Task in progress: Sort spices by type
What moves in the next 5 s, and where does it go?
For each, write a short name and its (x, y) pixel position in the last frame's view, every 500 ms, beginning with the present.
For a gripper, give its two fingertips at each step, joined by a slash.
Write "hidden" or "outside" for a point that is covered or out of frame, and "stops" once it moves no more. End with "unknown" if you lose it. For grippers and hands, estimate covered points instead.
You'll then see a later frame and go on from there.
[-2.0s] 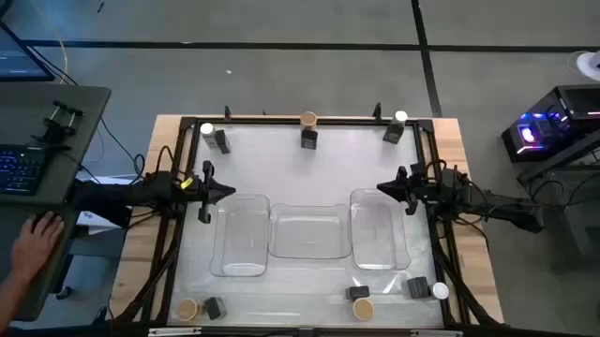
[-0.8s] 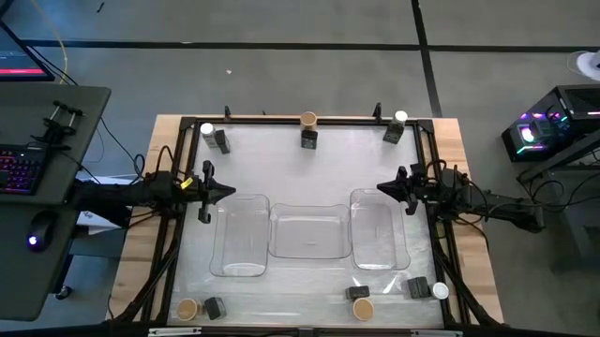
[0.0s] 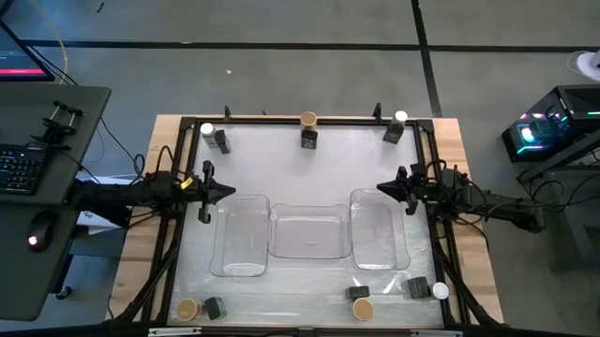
robot's right gripper: (376, 186)/(376, 186) (376, 186)/(376, 186) (376, 186)/(376, 186) (376, 186)/(376, 186) (376, 186)/(376, 186) (380, 172)/(380, 172) (411, 129)/(411, 129) (396, 126)/(396, 126) (401, 126)/(401, 126) (400, 127)/(400, 127) (394, 128)/(394, 128)

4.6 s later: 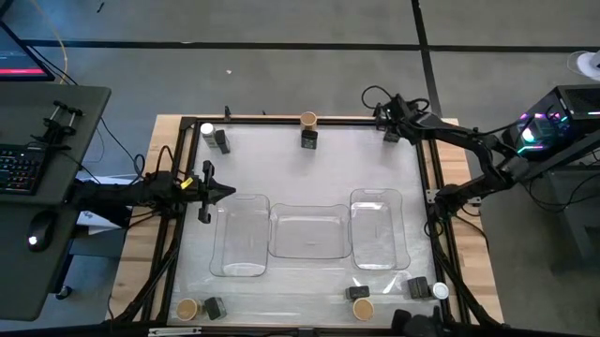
black spice box: (393, 134) (385, 146) (377, 157) (371, 168) (374, 176) (378, 177) (378, 175) (389, 178) (389, 207) stops
robot's right gripper: (399, 125)/(399, 125) (390, 131)/(390, 131) (373, 151)/(373, 151) (370, 153)/(371, 153) (364, 173)/(367, 160) (371, 175)/(370, 161) (368, 171)/(369, 165) (385, 177)/(389, 174) (388, 206)/(394, 204) stops

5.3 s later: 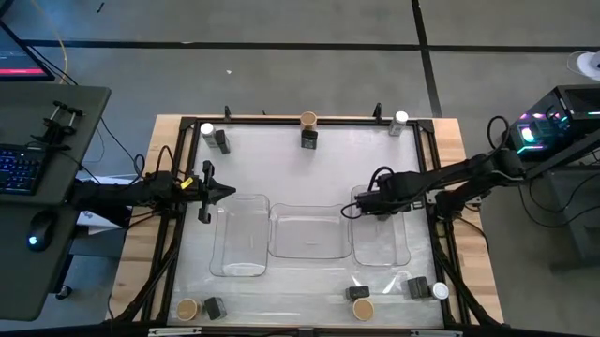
black spice box: (418, 287) (418, 287) (418, 287) (418, 287) (418, 287) (418, 287) (418, 287) (418, 288) (419, 288) (413, 282) (380, 225)
robot's right gripper: (380, 208)/(394, 206) (373, 202)/(385, 200) (375, 204)/(376, 204) (376, 204)/(376, 204) (369, 208)/(369, 208) (405, 260)/(407, 258) (417, 281)/(435, 274) (414, 284)/(431, 279) (416, 287)/(425, 284) (411, 291)/(419, 288) (385, 213)/(392, 212)

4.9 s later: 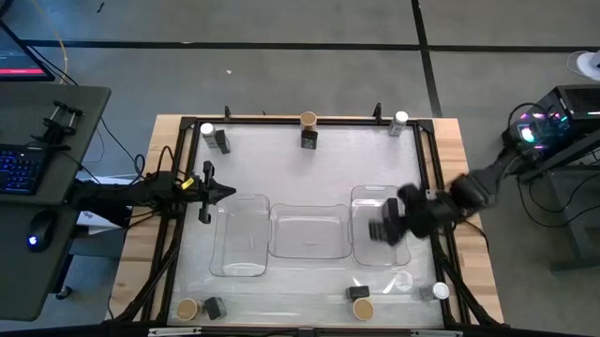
black spice box: (382, 231) (376, 199) (377, 206) (376, 207) (376, 207) (377, 207) (380, 206) hidden hidden (381, 206) (381, 206)
robot's left gripper: (236, 192)/(236, 192) (236, 192)/(236, 192) (236, 192)/(236, 192) (236, 192)/(236, 192) (236, 192)/(236, 192) (236, 192)/(236, 192) (236, 192)/(236, 192) (236, 192)/(236, 192) (236, 192)/(236, 192) (208, 160)/(208, 160) (249, 143)/(249, 143)
robot's right gripper: (386, 226)/(393, 224) (377, 201)/(384, 199) (372, 207)/(384, 203) (362, 198)/(373, 194) (366, 196)/(366, 196) (367, 199)/(367, 199) (376, 200)/(376, 200) (365, 201)/(365, 201) (358, 225)/(358, 225) (338, 216)/(338, 215) (330, 193)/(330, 193)

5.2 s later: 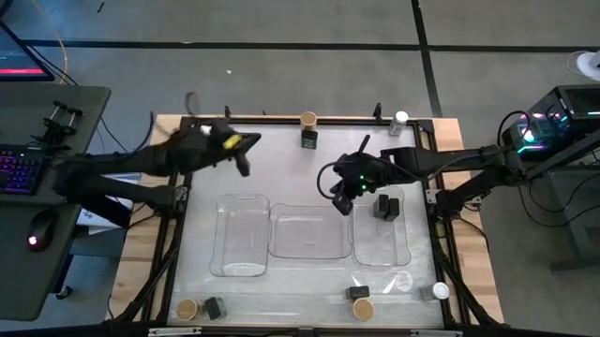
black spice box: hidden hidden (222, 141) (223, 141) (225, 141) (226, 141) (228, 140) (240, 143) (270, 161) (295, 170) (318, 173)
robot's left gripper: (260, 135)/(260, 135) (214, 146)/(223, 147) (217, 146)/(231, 144) (213, 141)/(226, 138) (222, 142)/(233, 141) (224, 138)/(224, 138) (225, 131)/(225, 131) (242, 144)/(242, 144) (281, 165)/(281, 165) (333, 177)/(333, 177) (328, 154)/(328, 154)
robot's right gripper: (330, 191)/(331, 191) (336, 185)/(336, 185) (336, 180)/(337, 180) (336, 179)/(337, 179) (336, 179)/(337, 179) (337, 176)/(337, 176) (337, 175)/(337, 175) (337, 175)/(337, 174) (347, 166)/(347, 166) (350, 162)/(350, 162) (357, 154)/(358, 154)

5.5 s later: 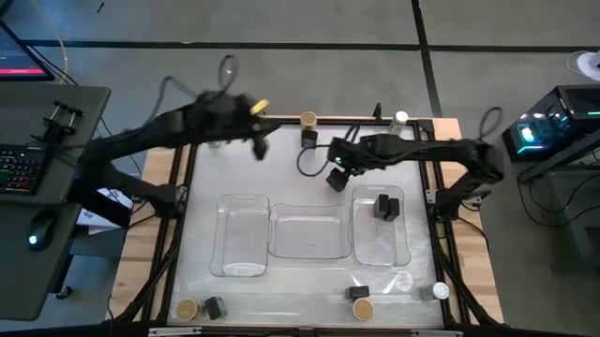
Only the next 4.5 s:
black spice box: (340, 175) (339, 179) (339, 179) (338, 180) (344, 179) (367, 176) (370, 198) (370, 205) stops
robot's left gripper: (277, 126)/(277, 126) (253, 141)/(253, 141) (255, 139)/(255, 139) (255, 139)/(255, 139) (254, 137)/(254, 137) (253, 135)/(253, 135) (261, 137)/(261, 137) stops
robot's right gripper: (334, 174)/(346, 162) (332, 178)/(343, 167) (331, 178)/(343, 167) (332, 183)/(344, 172) (341, 178)/(346, 173) (372, 183)/(378, 179) (371, 206)/(378, 203) (367, 201)/(375, 200) (366, 206)/(375, 205) (366, 196)/(376, 194)

